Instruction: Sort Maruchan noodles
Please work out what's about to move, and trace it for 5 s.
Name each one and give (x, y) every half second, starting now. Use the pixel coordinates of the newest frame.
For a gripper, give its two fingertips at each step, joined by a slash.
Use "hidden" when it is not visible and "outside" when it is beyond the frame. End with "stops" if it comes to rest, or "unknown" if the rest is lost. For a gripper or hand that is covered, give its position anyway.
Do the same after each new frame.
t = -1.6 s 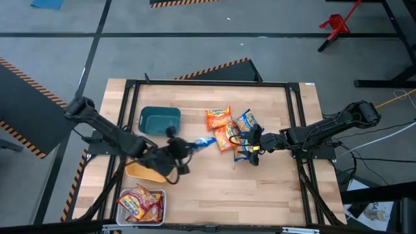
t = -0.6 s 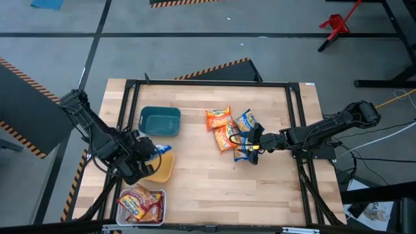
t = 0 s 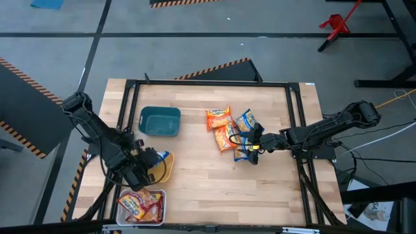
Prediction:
orange noodle packet: (227, 137) (227, 137) (227, 137) (226, 137) (224, 137) (222, 138) (222, 138) (222, 138) (221, 139) (221, 141) (222, 144)
robot's left gripper: (155, 160)/(155, 160) (169, 159)/(170, 164) (196, 134)/(198, 138) (204, 137)/(205, 142) (207, 140)/(208, 145) (213, 148)/(214, 155) (218, 146)/(219, 156) (216, 137)/(221, 146) (214, 140)/(220, 147) (212, 142)/(218, 149) (213, 148)/(220, 155)
robot's right gripper: (237, 149)/(240, 137) (238, 151)/(240, 139) (237, 148)/(241, 135) (230, 145)/(235, 134) (229, 143)/(230, 141) (226, 144)/(227, 143) (226, 147)/(229, 140) (228, 141)/(233, 134) (224, 147)/(227, 141) (223, 143)/(226, 138) (228, 142)/(230, 139)

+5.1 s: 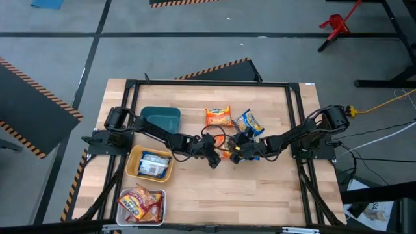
orange noodle packet: (222, 144) (222, 145) (221, 146) (220, 146) (218, 146) (217, 147) (218, 147) (218, 148) (216, 146) (210, 138) (197, 124)
robot's left gripper: (213, 149)/(220, 155) (209, 152)/(217, 157) (208, 156)/(216, 161) (207, 154)/(215, 160) (208, 152)/(216, 158) (209, 152)/(216, 157) (210, 155)/(214, 158) (213, 159)/(215, 161) (215, 151)/(215, 151) (211, 136)/(211, 136) (198, 122)/(198, 122)
robot's right gripper: (228, 142)/(230, 139) (227, 143)/(229, 140) (227, 143)/(229, 140) (226, 143)/(228, 140) (221, 144)/(223, 141) (219, 146)/(221, 143) (220, 147)/(222, 144) (229, 139)/(231, 135) (238, 132)/(240, 129) stops

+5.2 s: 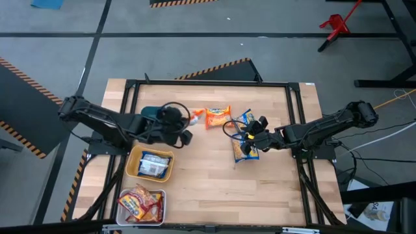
orange noodle packet: (191, 118) (171, 111) (164, 115) (162, 120) (161, 123) stops
orange noodle packet: (218, 118) (218, 118) (218, 118) (218, 118) (217, 119) (215, 122) (213, 124) (209, 141) (210, 146) stops
robot's left gripper: (189, 118)/(189, 118) (170, 109)/(170, 109) (163, 112)/(163, 112) (165, 125)/(166, 126) (175, 133)/(178, 138) (194, 120)/(197, 126) (195, 126)/(199, 131) (200, 142)/(203, 148) (201, 152)/(203, 158) (205, 149)/(207, 155) (205, 138)/(207, 145)
robot's right gripper: (238, 132)/(240, 129) (239, 132)/(241, 129) (238, 133)/(240, 130) (237, 135)/(239, 132) (236, 140)/(239, 134) (230, 117)/(235, 112) (220, 123)/(224, 118) (215, 142)/(218, 135) (219, 150)/(221, 143) stops

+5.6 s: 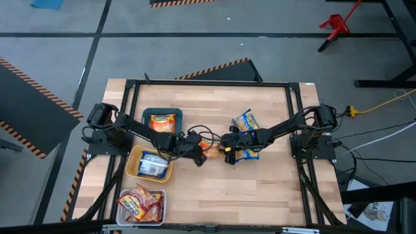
orange noodle packet: (211, 148) (212, 148) (215, 147) (216, 146) (218, 146) (219, 144) (221, 141) (214, 135) (179, 116) (170, 116) (167, 120)
robot's left gripper: (198, 145)/(202, 150) (203, 148)/(209, 151) (210, 146)/(215, 148) (209, 145)/(213, 147) (210, 144)/(213, 145) (211, 146)/(213, 147) (214, 146)/(216, 147) (211, 137)/(212, 137) (174, 112)/(174, 112) (165, 112)/(165, 112) (165, 120)/(165, 120)
robot's right gripper: (220, 150)/(222, 144) (221, 150)/(222, 143) (220, 150)/(221, 143) (219, 150)/(220, 143) (219, 150)/(220, 143) (222, 151)/(224, 144) (234, 129)/(237, 122) (241, 127)/(244, 120) stops

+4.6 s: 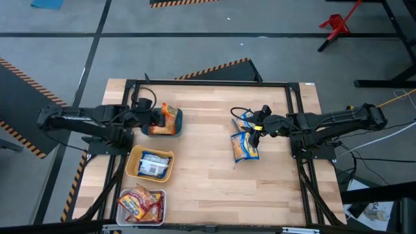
blue noodle packet: (245, 146) (245, 146) (245, 146) (245, 146) (245, 146) (242, 148) (238, 150) (232, 151) stops
robot's left gripper: (165, 115)/(165, 115) (164, 120)/(164, 120) (158, 116)/(159, 116) (146, 108)/(149, 108) (167, 113)/(168, 114) (182, 113)/(183, 115) (185, 119)/(186, 121) (185, 118)/(185, 120) (196, 137)/(197, 139) (214, 148)/(216, 151) (213, 139)/(216, 141)
robot's right gripper: (241, 127)/(244, 120) (241, 127)/(245, 120) (241, 129)/(244, 122) (240, 131)/(243, 124) (237, 133)/(240, 126) (249, 140)/(254, 134) (244, 149)/(250, 143) (223, 147)/(228, 142) (233, 152)/(238, 145) (245, 163)/(250, 156) (252, 161)/(259, 155)

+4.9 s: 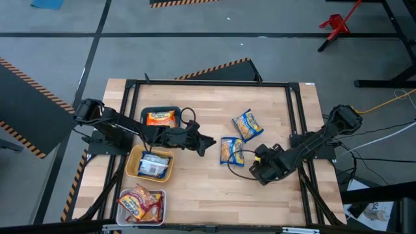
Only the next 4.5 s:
blue noodle packet: (232, 151) (232, 151) (232, 151) (231, 152) (228, 152) (226, 151) stops
robot's left gripper: (214, 139)/(216, 142) (215, 148)/(218, 150) (215, 152)/(220, 153) (213, 151)/(218, 151) (211, 152)/(217, 152) (215, 152)/(220, 152) (212, 154)/(217, 154) stops
robot's right gripper: (254, 161)/(261, 154) (247, 152)/(255, 147) (241, 150)/(249, 147) (236, 151)/(244, 149) (230, 153)/(237, 152) (227, 150)/(234, 148) (224, 151)/(232, 148) stops

